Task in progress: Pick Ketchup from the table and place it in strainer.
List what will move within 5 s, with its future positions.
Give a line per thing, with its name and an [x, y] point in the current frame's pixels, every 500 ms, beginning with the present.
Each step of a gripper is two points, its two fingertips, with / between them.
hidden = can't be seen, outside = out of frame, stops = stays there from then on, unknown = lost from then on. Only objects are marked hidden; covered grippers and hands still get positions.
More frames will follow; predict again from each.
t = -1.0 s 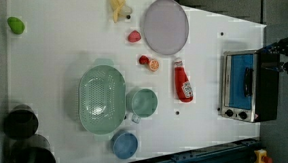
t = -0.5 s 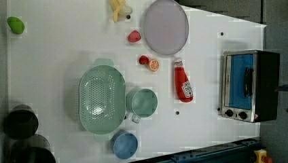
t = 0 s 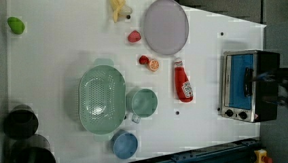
red ketchup bottle: [183, 82] [183, 82] [183, 82] [183, 82] [185, 82] [190, 81] [214, 80] [233, 79] [212, 82] [172, 89] [131, 96]
black robot gripper: [253, 79]/[263, 100] [206, 82]/[221, 88] [195, 85]/[210, 84] [184, 88]/[198, 87] [178, 90]/[191, 89] [179, 91]/[191, 91] [201, 92]/[211, 92] [216, 93]/[228, 94] [194, 98]/[206, 100] [154, 103]/[166, 104] [113, 108]/[125, 109]

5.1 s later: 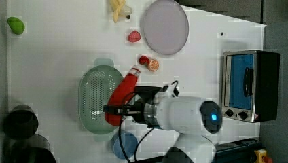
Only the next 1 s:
red ketchup bottle: [122, 97] [112, 102] [102, 99]
black robot gripper: [104, 109]/[116, 110] [94, 113]/[107, 113] [102, 106]/[121, 108]

